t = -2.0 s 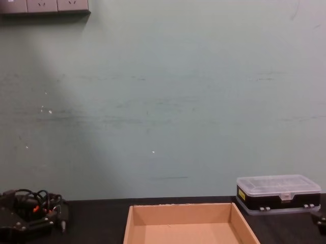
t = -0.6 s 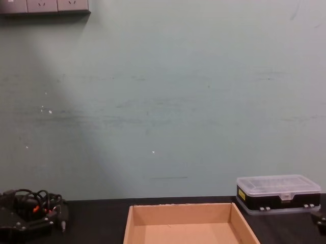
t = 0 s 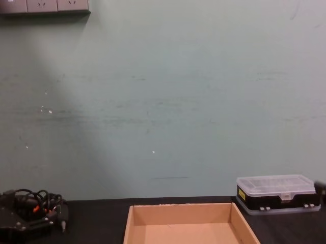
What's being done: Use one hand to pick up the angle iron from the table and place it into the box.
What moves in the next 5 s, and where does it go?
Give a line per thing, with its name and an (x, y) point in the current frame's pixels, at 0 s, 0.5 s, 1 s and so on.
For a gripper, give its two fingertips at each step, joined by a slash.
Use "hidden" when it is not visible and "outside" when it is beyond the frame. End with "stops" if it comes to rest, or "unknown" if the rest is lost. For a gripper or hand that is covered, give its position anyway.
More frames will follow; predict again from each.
right black gripper: (317, 187)/(325, 166) (307, 153)/(322, 130) (297, 120)/(319, 94) (292, 130)/(301, 109) (301, 209)/(286, 174) (303, 243)/(285, 239) outside outside outside outside outside

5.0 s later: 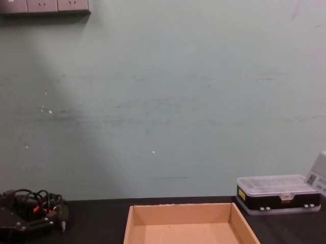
silver metal angle bracket: hidden hidden hidden hidden hidden (224, 227) (220, 196) (216, 197) (215, 204) (208, 212) (201, 220)
right black gripper: outside outside outside outside outside (232, 231)/(236, 221) (223, 197)/(227, 188) (217, 198)/(222, 191) (215, 205)/(219, 198) (212, 211)/(221, 197) (208, 217)/(223, 193)

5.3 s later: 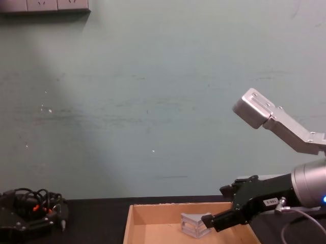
right black gripper: (206, 221)/(225, 191) (209, 205)/(227, 177) (230, 164)/(244, 135) (258, 195)/(257, 163) (285, 243)/(269, 210) (305, 243)/(284, 243) outside outside outside outside outside

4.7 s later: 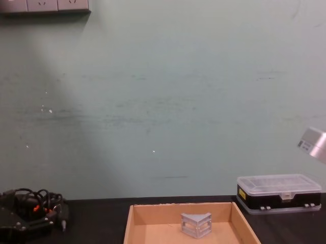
silver metal angle bracket: hidden hidden hidden hidden (243, 240) (234, 224) (226, 208) (224, 207) (221, 224) stops
right black gripper: outside outside outside outside (245, 240)/(248, 233) (237, 220)/(240, 213) (228, 199)/(232, 193) (227, 199)/(231, 193) (218, 208)/(226, 195) (216, 216)/(230, 191) (214, 206)/(231, 180)

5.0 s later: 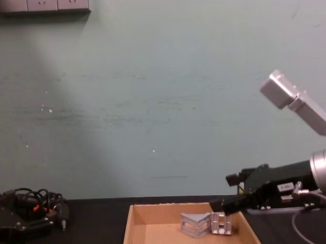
right black gripper: (214, 206)/(231, 180) (214, 158)/(233, 135) (214, 161)/(231, 133) (210, 202)/(225, 168) outside outside outside outside outside outside outside

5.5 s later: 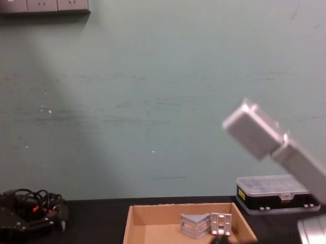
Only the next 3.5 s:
silver metal angle bracket: hidden (188, 188) (190, 201) (192, 221) (193, 233) (193, 241) stops
right black gripper: (171, 243)/(176, 243) (180, 199)/(184, 194) (186, 196)/(190, 188) (189, 216)/(192, 209) (187, 227)/(195, 215) (183, 232)/(197, 212) (177, 213)/(200, 185) (208, 170)/(237, 144)

